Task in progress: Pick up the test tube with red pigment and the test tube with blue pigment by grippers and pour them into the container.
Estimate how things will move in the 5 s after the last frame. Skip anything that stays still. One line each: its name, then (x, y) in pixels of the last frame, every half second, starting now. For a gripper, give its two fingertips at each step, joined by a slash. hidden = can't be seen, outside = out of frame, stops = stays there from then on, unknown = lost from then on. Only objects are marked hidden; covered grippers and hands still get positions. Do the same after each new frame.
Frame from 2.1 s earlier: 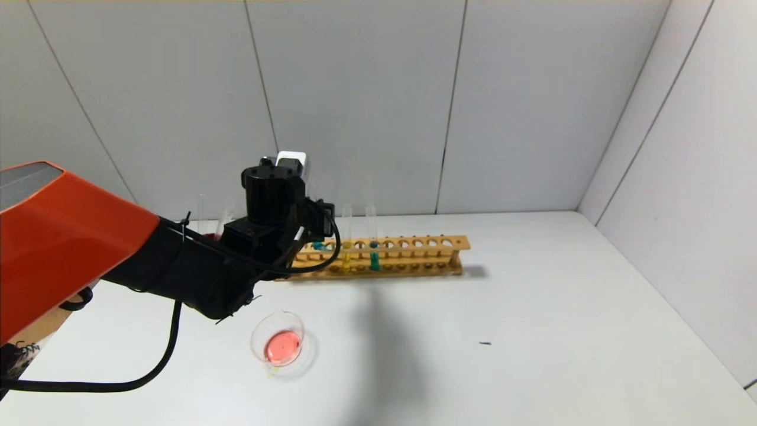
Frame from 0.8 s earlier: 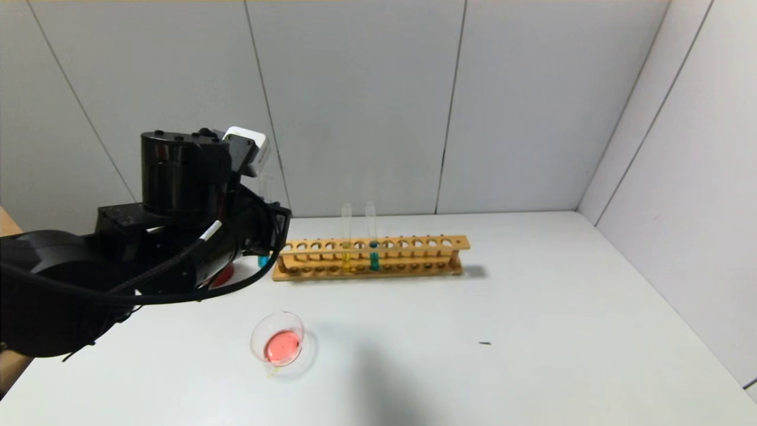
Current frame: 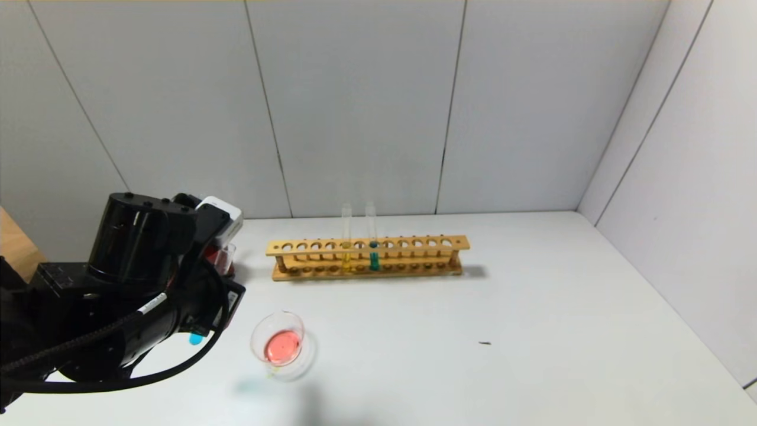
test tube with blue pigment: (213, 295) (208, 321) (202, 337) (199, 344) (200, 346) (203, 349) (198, 354) (192, 347) (189, 338) (189, 334) (188, 327)
robot's left gripper: (218, 266)/(228, 270) (218, 295)/(226, 302) (218, 306)/(224, 314) (215, 320)/(220, 330) (220, 324)/(224, 333) (227, 329)/(229, 339) (226, 335)/(228, 345) (228, 324)/(229, 334) (218, 317)/(218, 327) stops

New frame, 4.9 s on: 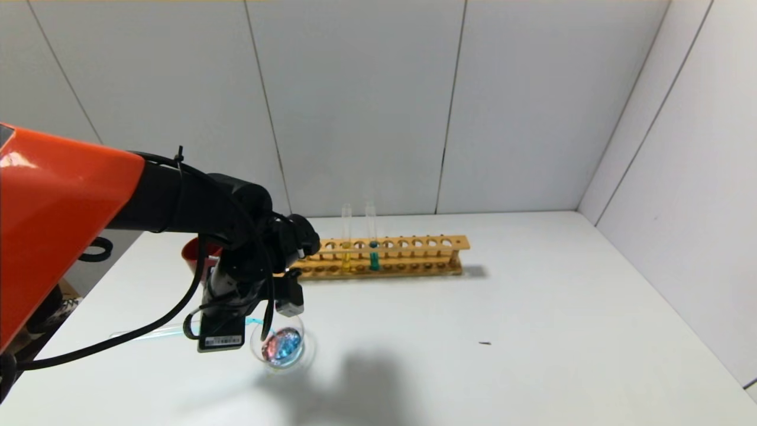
test tube with blue pigment: (187, 328) (193, 323) (199, 319) (209, 316) (219, 315) (223, 316) (224, 317) (220, 316) (204, 317) (194, 323) (183, 321)
robot's left gripper: (219, 315)/(218, 325) (227, 312)/(226, 321) (229, 310)/(227, 320) (239, 314)/(237, 323) (241, 317)/(239, 326) (241, 320)/(239, 330) (243, 321)/(240, 331) (251, 318)/(249, 328) (233, 314)/(234, 325) (219, 312)/(222, 322) (218, 281)/(226, 287)

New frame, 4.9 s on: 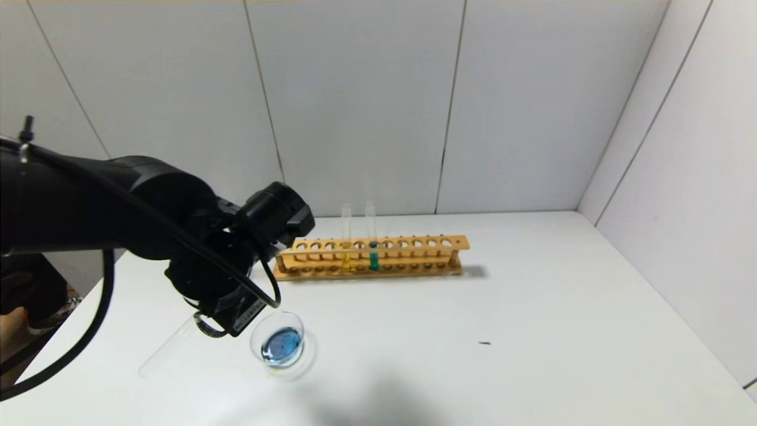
test tube with blue pigment: (186, 329) (165, 269) (162, 214) (165, 201) (187, 203) (194, 215) (195, 229) (190, 240) (186, 251) stops
robot's left gripper: (222, 287)/(230, 294) (179, 228)/(189, 230) (154, 181)/(165, 181) (157, 177)/(167, 176) (177, 177)/(186, 175) (188, 190)/(196, 188) (188, 199)/(196, 197) (185, 204)/(195, 202) (163, 208)/(206, 200) (138, 188)/(200, 177) (110, 178)/(183, 169)

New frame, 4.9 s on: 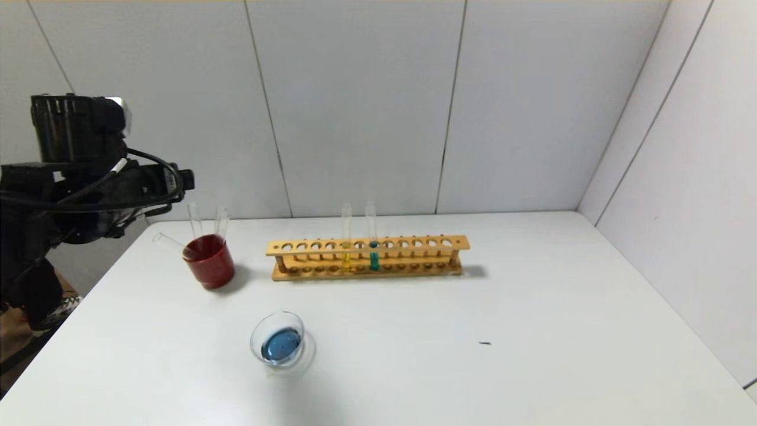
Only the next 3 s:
robot's left gripper: (114, 178)/(186, 169) (72, 188)/(158, 180) outside/(81, 211) outside outside outside outside

